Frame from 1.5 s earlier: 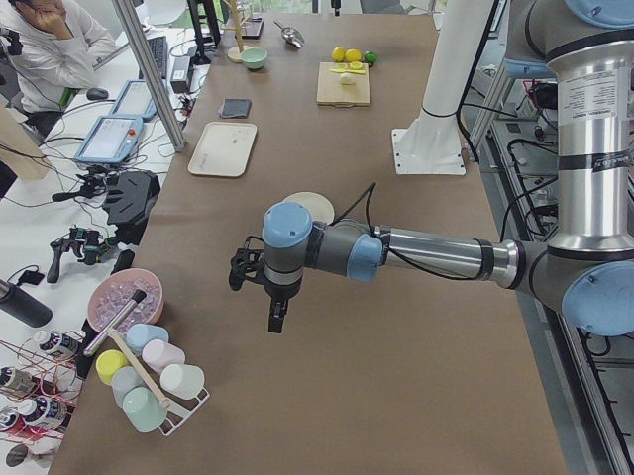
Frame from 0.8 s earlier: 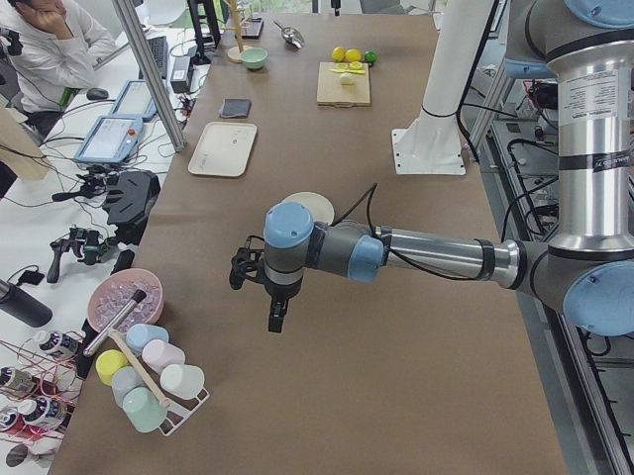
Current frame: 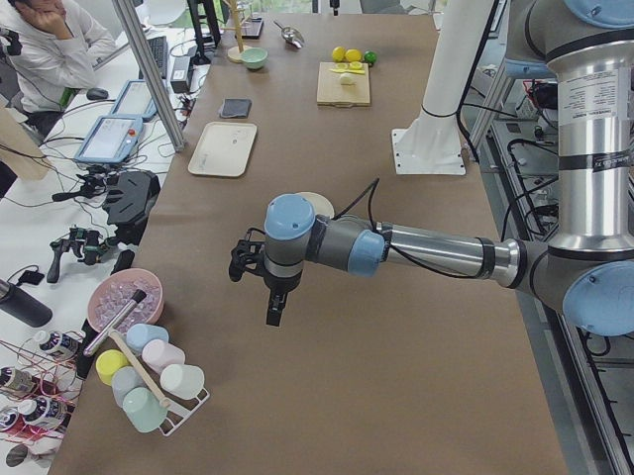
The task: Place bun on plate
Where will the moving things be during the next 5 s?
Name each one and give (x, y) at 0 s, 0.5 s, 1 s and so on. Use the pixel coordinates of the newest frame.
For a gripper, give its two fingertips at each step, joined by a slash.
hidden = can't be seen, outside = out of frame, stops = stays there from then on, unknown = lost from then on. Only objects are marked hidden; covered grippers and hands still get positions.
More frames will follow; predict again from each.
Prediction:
round cream plate: (306, 215) (306, 215) (306, 215) (306, 215) (306, 215) (306, 215) (306, 215) (306, 215) (306, 215) (304, 207) (300, 193)
robot's left gripper: (274, 321)/(282, 288) (267, 312)/(277, 279) (251, 300)/(264, 268) (248, 299)/(263, 268) (245, 290)/(260, 260) (261, 259)/(271, 232) (284, 248)/(291, 223) (291, 247)/(296, 223) (293, 249)/(297, 229) (296, 242)/(297, 234) (293, 221)/(293, 220)
robot's right gripper: (336, 14)/(332, 6) (333, 11)/(328, 3) (319, 2)/outside outside outside (310, 21)/(308, 13) (311, 41)/(310, 32) stops

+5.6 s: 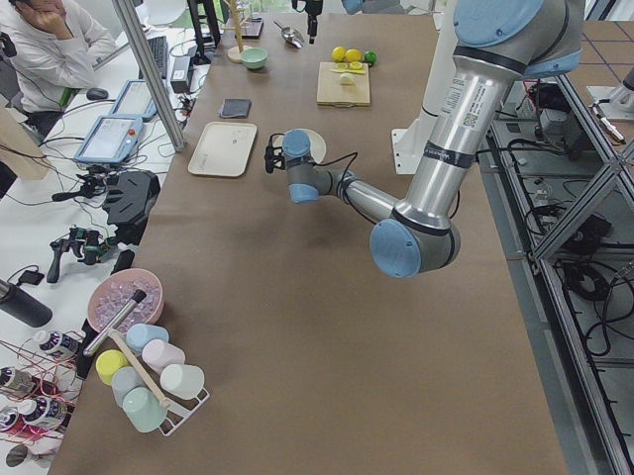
round cream plate: (302, 147) (317, 145) (324, 145) stops
robot's left gripper: (297, 174)/(297, 173) (314, 161)/(314, 161) (323, 164)/(323, 163) (319, 165)/(319, 154) (293, 175)/(295, 152) (270, 220)/(277, 195) (264, 238)/(273, 213) stops
robot's right gripper: (311, 43)/(309, 34) (311, 43)/(309, 34) (311, 43)/(310, 34) (311, 43)/(309, 34) (314, 52)/(315, 44) (329, 68)/(330, 59) (340, 73)/(342, 64) (345, 83)/(346, 73) (345, 85)/(346, 77) (346, 84)/(346, 81) (341, 87)/(341, 86)

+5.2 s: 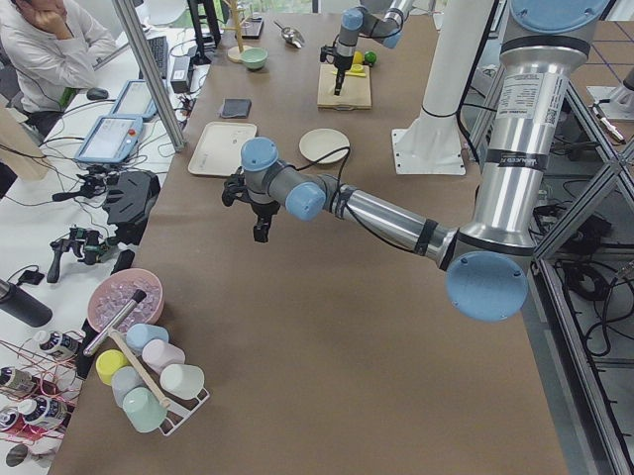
small pale bun: (340, 91) (332, 110) (324, 130) stops
robot's left gripper: (264, 240)/(273, 215) (265, 241)/(274, 216) (267, 244)/(275, 218) (267, 245)/(275, 219) (266, 255)/(274, 228) (259, 294)/(270, 263) (287, 340)/(293, 304) (292, 348)/(297, 310) stops
robot's right gripper: (336, 94)/(336, 93) (322, 120)/(322, 119) (316, 137)/(319, 130) (317, 139)/(322, 127) (316, 136)/(320, 124) (311, 122)/(314, 110) (295, 89)/(298, 78) (300, 46)/(299, 37) (317, 16)/(313, 7) outside outside

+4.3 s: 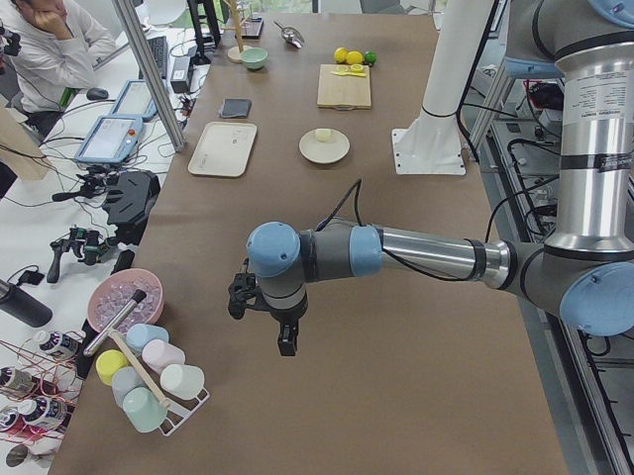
robot's left gripper: (292, 348)/(297, 310) (293, 348)/(298, 311) (293, 348)/(297, 310) (292, 348)/(297, 310) (294, 353)/(297, 315) (295, 356)/(298, 318) (294, 355)/(297, 317) (295, 357)/(299, 318) stops

